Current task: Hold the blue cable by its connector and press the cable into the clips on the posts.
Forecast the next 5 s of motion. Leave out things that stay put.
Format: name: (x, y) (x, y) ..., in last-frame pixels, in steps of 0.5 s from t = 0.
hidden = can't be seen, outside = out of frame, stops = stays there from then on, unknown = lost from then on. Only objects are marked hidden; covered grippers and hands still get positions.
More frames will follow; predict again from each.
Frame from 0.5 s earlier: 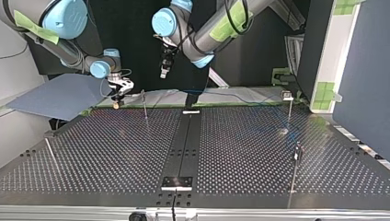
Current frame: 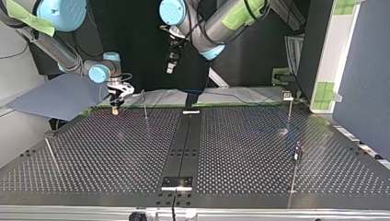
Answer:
blue cable: (219, 94) (217, 100) (214, 106) (212, 110) stops
robot's left gripper: (170, 69) (177, 67) (182, 64) (194, 67) (209, 64) stops
robot's right gripper: (119, 110) (115, 116) (107, 120) (103, 120) (103, 116) stops

